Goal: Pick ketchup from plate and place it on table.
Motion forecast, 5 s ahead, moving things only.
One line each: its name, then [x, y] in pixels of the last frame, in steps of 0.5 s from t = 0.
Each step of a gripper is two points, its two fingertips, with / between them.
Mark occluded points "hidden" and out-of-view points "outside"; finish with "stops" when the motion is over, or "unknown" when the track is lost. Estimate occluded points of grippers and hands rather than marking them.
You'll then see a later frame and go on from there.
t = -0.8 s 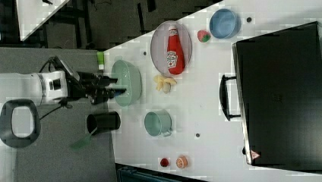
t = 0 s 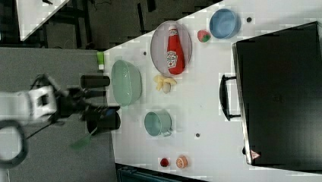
red ketchup bottle: [175, 53] [175, 53] [175, 53] [175, 53] [175, 53] [173, 52] [173, 51] [171, 55] [170, 65] [168, 74] [166, 84]
black robot gripper: [106, 94]/[120, 108] [129, 86]/[140, 95] [153, 78]/[160, 82] [165, 68]/[171, 71] [170, 61]/[176, 63] [171, 58]/[179, 60] [172, 56]/[180, 57] [170, 59]/[179, 61] [168, 70]/[177, 72] [165, 82]/[174, 84] [163, 94]/[172, 96]

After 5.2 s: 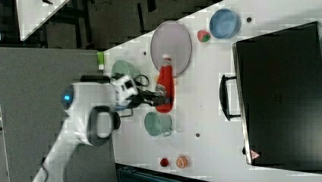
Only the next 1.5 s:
red ketchup bottle: [166, 88] [185, 101] [189, 99] [192, 98]
black robot gripper: [162, 99]/[171, 101] [181, 107]/[190, 111] [182, 105]/[189, 107] [183, 102]/[189, 104]

